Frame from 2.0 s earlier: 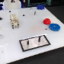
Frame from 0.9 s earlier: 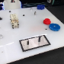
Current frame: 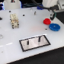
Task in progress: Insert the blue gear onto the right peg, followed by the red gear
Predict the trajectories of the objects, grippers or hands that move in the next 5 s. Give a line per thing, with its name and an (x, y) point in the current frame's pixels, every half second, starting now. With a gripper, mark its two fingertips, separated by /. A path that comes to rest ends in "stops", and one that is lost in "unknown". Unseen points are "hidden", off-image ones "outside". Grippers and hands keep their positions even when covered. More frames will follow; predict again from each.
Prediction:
blue gear: (55, 27) (55, 27) (57, 27) (58, 26) (59, 26) (60, 26) (60, 24) (56, 24) (50, 27) (45, 31) (41, 34)
robot gripper: (53, 20)/(62, 17) (52, 28)/(62, 25) (52, 30)/(62, 27) (53, 29)/(62, 27) (54, 29)/(62, 26) (54, 29)/(62, 26) (54, 27)/(62, 24) (50, 27)/(62, 24) (44, 30)/(57, 27) (38, 34)/(52, 31) (34, 38)/(48, 35)

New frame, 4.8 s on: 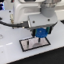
blue gear: (41, 33) (40, 36) (41, 37) (41, 38) (40, 40) (40, 41) (40, 41) stops
robot gripper: (35, 36)/(48, 34) (33, 39)/(47, 37) (34, 40)/(48, 37) (34, 42)/(48, 39) (34, 44)/(47, 41) (33, 39)/(48, 37) (33, 33)/(50, 30) (36, 28)/(52, 25) (42, 24)/(57, 21) (46, 22)/(59, 20) (42, 22)/(55, 20)

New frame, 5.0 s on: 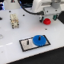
red gear: (47, 21) (47, 21) (49, 20) (50, 19) (49, 19) (47, 20) (44, 23) (42, 28) (41, 33) (41, 36) (42, 35)
robot gripper: (42, 22)/(55, 20) (42, 23)/(54, 22) (45, 22)/(53, 21) (46, 21)/(53, 20) (44, 21)/(53, 20) (42, 22)/(51, 21) (40, 26)/(49, 24) (37, 30)/(47, 28) (36, 36)/(47, 33) (36, 38)/(47, 36) (36, 38)/(47, 36)

